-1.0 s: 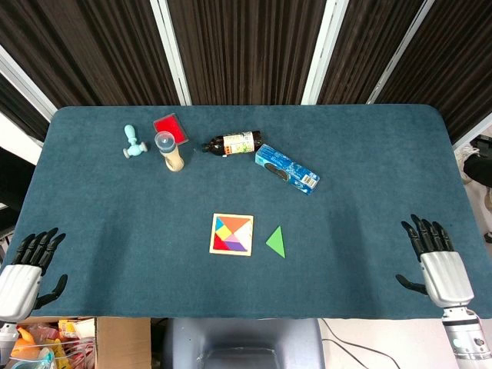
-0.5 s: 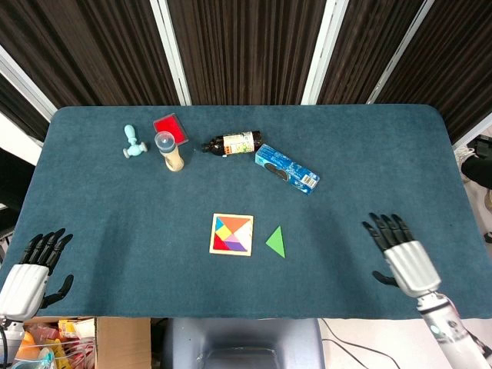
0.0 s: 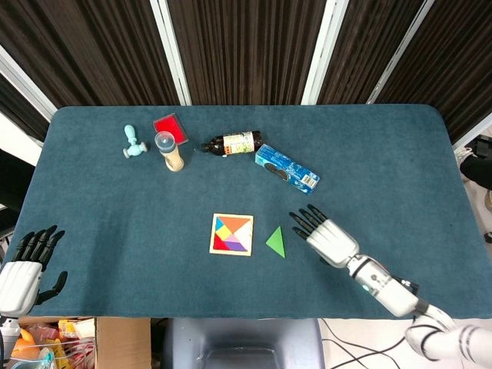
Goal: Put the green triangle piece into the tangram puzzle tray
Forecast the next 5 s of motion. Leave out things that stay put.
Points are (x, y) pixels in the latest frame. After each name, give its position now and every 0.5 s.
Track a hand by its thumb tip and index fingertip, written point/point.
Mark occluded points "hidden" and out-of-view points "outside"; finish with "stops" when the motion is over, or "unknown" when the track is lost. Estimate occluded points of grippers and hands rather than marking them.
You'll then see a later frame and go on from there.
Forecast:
green triangle piece: (277, 242) (277, 242) (277, 242) (277, 242) (274, 242) (260, 228) hidden hidden hidden hidden hidden
left robot hand: (65, 272)/(63, 231) (60, 271)/(58, 230) (57, 270)/(54, 229) (56, 270)/(52, 228) (56, 269)/(52, 228) (53, 269)/(49, 228) (51, 269)/(45, 228) stops
right robot hand: (315, 254)/(293, 228) (281, 242)/(273, 232) (275, 242)/(267, 232) (274, 242)/(266, 231) (273, 240)/(264, 229) (259, 226)/(251, 214) (246, 230)/(236, 218) (240, 234)/(230, 222) stops

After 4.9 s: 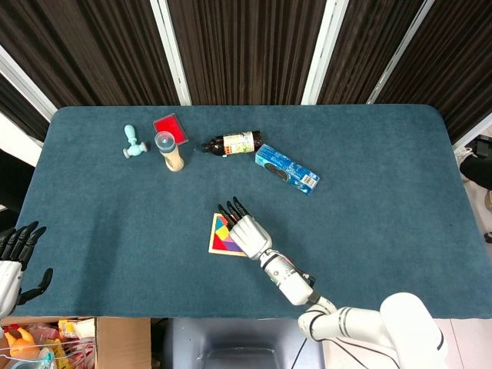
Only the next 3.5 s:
left robot hand: (50, 269)/(45, 228) (51, 269)/(46, 228) (49, 268)/(44, 227) (48, 268)/(43, 226) (49, 268)/(44, 226) (50, 268)/(45, 227) (48, 268)/(42, 226) (58, 272)/(55, 232)
right robot hand: (238, 235)/(228, 224) (238, 235)/(228, 224) (242, 234)/(231, 222) (245, 233)/(234, 222) (245, 236)/(234, 226) (246, 239)/(233, 229) (248, 243)/(229, 219) (338, 264)/(335, 218)

